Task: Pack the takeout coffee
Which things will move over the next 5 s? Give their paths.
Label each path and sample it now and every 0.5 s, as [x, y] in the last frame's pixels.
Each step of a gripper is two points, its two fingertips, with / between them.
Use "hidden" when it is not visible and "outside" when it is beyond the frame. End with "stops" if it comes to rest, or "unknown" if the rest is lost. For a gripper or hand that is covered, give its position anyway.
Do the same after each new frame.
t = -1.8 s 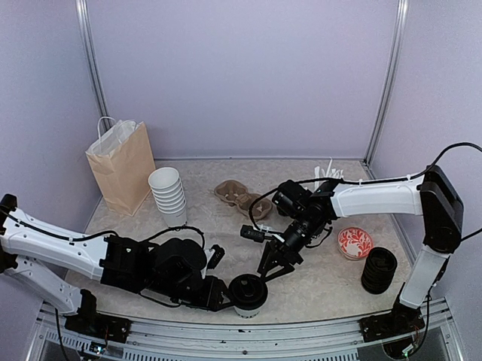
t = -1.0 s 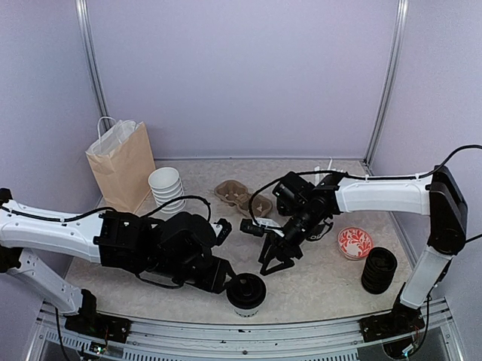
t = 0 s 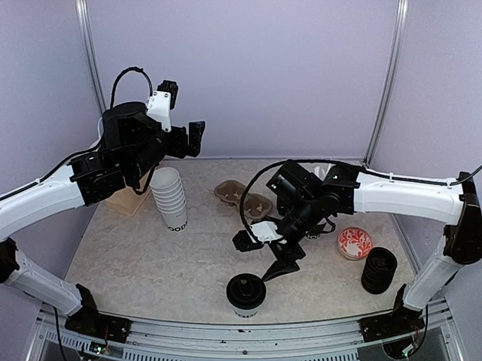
white coffee cup with black lid: [246, 295] [246, 295] [247, 295] [247, 295] [247, 295] [240, 270] [232, 236] [231, 226] [230, 224] stops
robot's left gripper: [167, 119]/[203, 125] [174, 132]/[206, 142] [174, 132]/[205, 143] [175, 133]/[206, 143] [175, 134]/[206, 145] [176, 135]/[207, 146] [170, 132]/[201, 142] [162, 129]/[192, 136] [158, 126]/[183, 129] [171, 149]/[185, 152] [166, 180]/[177, 183]
robot's right gripper: [263, 281]/[247, 251] [255, 294]/[238, 267] [256, 299]/[238, 273] [257, 300]/[238, 272] [259, 304]/[240, 277] [253, 294]/[239, 270] [234, 232]/[232, 210] [230, 225]/[230, 205] [228, 218]/[231, 195] [278, 197]/[280, 170] [318, 187]/[325, 166]

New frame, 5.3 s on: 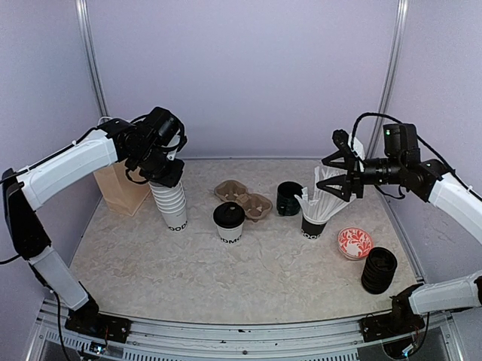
white paper cup: [166, 187] [166, 179] [180, 173] [217, 170] hidden hidden hidden [258, 267] stops
robot's left gripper: [172, 180]/[177, 182] [170, 171]/[171, 171] [174, 164]/[174, 164] [202, 147]/[203, 148] [260, 253]/[260, 254] [267, 269]/[267, 270] [265, 267]/[269, 275] [271, 256]/[279, 273] [274, 248]/[284, 265] [273, 243]/[284, 260] [271, 243]/[281, 259]
robot's right gripper: [318, 184]/[324, 163] [318, 185]/[323, 163] [318, 186]/[322, 164] [320, 186]/[324, 163] [354, 164]/[367, 147] [375, 219]/[385, 203] [373, 260]/[376, 242] [379, 269]/[382, 251] [377, 270]/[380, 257] [376, 268]/[378, 259] [377, 267]/[378, 264]

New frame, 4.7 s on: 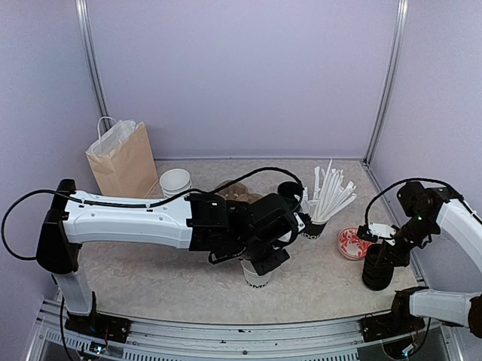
black plastic lid: [380, 256] [378, 247] [376, 238] [358, 209] [338, 175] [336, 169] [335, 168] [333, 174] [297, 188] [249, 232] [252, 243]
robot's left gripper: [272, 243]/[282, 259] [270, 241]/[281, 257] [270, 232]/[283, 251] [288, 194]/[307, 217] [303, 165]/[326, 198] [320, 156]/[344, 189] [324, 160]/[342, 188] [324, 165]/[339, 190] [278, 168]/[294, 191] [236, 222]/[250, 244] [242, 231]/[256, 252]
robot's right gripper: [377, 267]/[378, 261] [378, 264]/[378, 263] [375, 251]/[375, 250] [358, 219]/[358, 218] [348, 187]/[347, 185] [348, 183]/[346, 181] [347, 183]/[345, 181] [348, 189]/[338, 178] [340, 221]/[335, 202] [318, 249]/[314, 231] [318, 259]/[314, 241]

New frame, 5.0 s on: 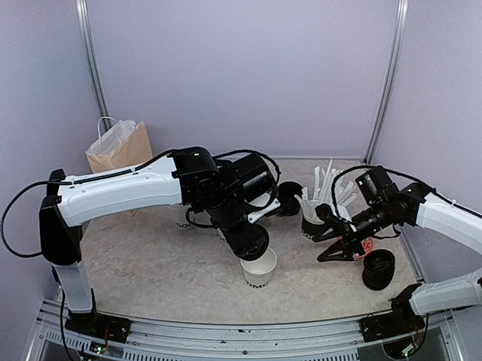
black plastic lid: [252, 242] [251, 250] [254, 254] [258, 257] stops
robot's left gripper: [242, 231]/[256, 251] [242, 238]/[255, 259] [247, 241]/[260, 261] [251, 242]/[264, 262] [259, 246]/[273, 269] [258, 238]/[279, 266] [230, 235]/[253, 245] [242, 242]/[260, 248] [245, 249]/[259, 255] stops
robot's right gripper: [318, 259]/[314, 241] [318, 260]/[314, 241] [318, 260]/[314, 241] [319, 262]/[314, 243] [319, 264]/[314, 245] [318, 264]/[314, 248] [299, 267]/[296, 257] [290, 270]/[289, 265] [281, 270]/[281, 269] [285, 273]/[283, 265] [282, 264]/[282, 256]

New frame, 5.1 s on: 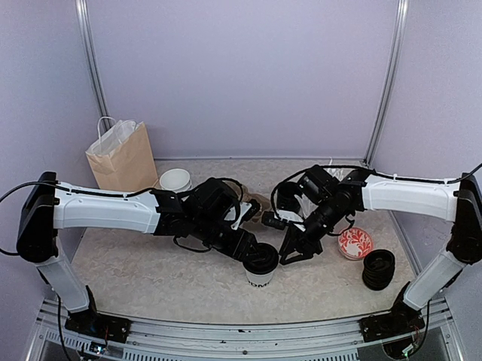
white paper cup: [260, 267] [259, 267] [257, 266] [257, 267] [253, 271] [249, 279] [249, 279] [249, 279] [247, 278] stops
black plastic lid: [261, 258] [260, 258] [258, 257] [258, 258] [253, 263] [249, 271] [249, 271] [249, 270] [247, 270] stops
robot's left gripper: [247, 251]/[260, 256] [247, 251]/[260, 256] [246, 250]/[258, 255] [241, 247]/[259, 256] [217, 234]/[239, 243] [206, 248]/[224, 252] [215, 248]/[231, 253] [230, 250]/[245, 254] [233, 254]/[243, 256] [232, 253]/[242, 255] [224, 226]/[246, 236]
robot's right gripper: [282, 262]/[282, 255] [277, 257]/[278, 250] [276, 258]/[277, 252] [277, 261]/[277, 253] [270, 280]/[268, 269] [281, 295]/[277, 285] [272, 277]/[270, 259] [266, 275]/[266, 255] [263, 277]/[265, 256] [261, 276]/[264, 254] [267, 264]/[266, 237]

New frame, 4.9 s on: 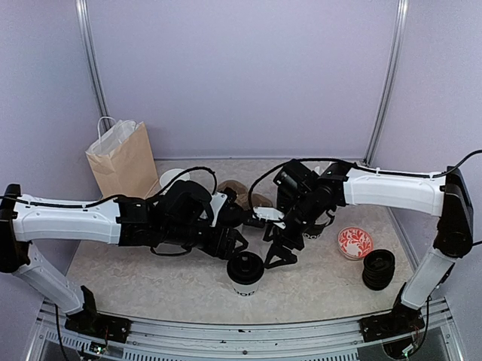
white paper cup: [246, 275] [246, 275] [246, 275] [244, 276] [238, 273] [215, 259] [177, 239] [171, 238] stops
black plastic lid: [246, 267] [246, 267] [246, 267] [244, 268] [238, 264] [214, 250] [177, 230] [169, 229] stops
robot's left gripper: [226, 236]/[246, 245] [185, 141]/[220, 153] [147, 142]/[179, 151] [147, 138]/[179, 147] [150, 139]/[181, 149] [137, 134]/[168, 141] [114, 123]/[143, 123] [119, 125]/[145, 125] [125, 126]/[149, 127] [127, 127]/[151, 128] [129, 128]/[152, 130]
robot's right gripper: [266, 266]/[266, 240] [266, 245]/[258, 218] [257, 275]/[244, 245] [254, 278]/[242, 251] [250, 276]/[241, 255] [209, 249]/[205, 228] [179, 238]/[179, 217] [173, 243]/[175, 214] [201, 224]/[203, 196] [255, 210]/[256, 192] [251, 224]/[250, 209]

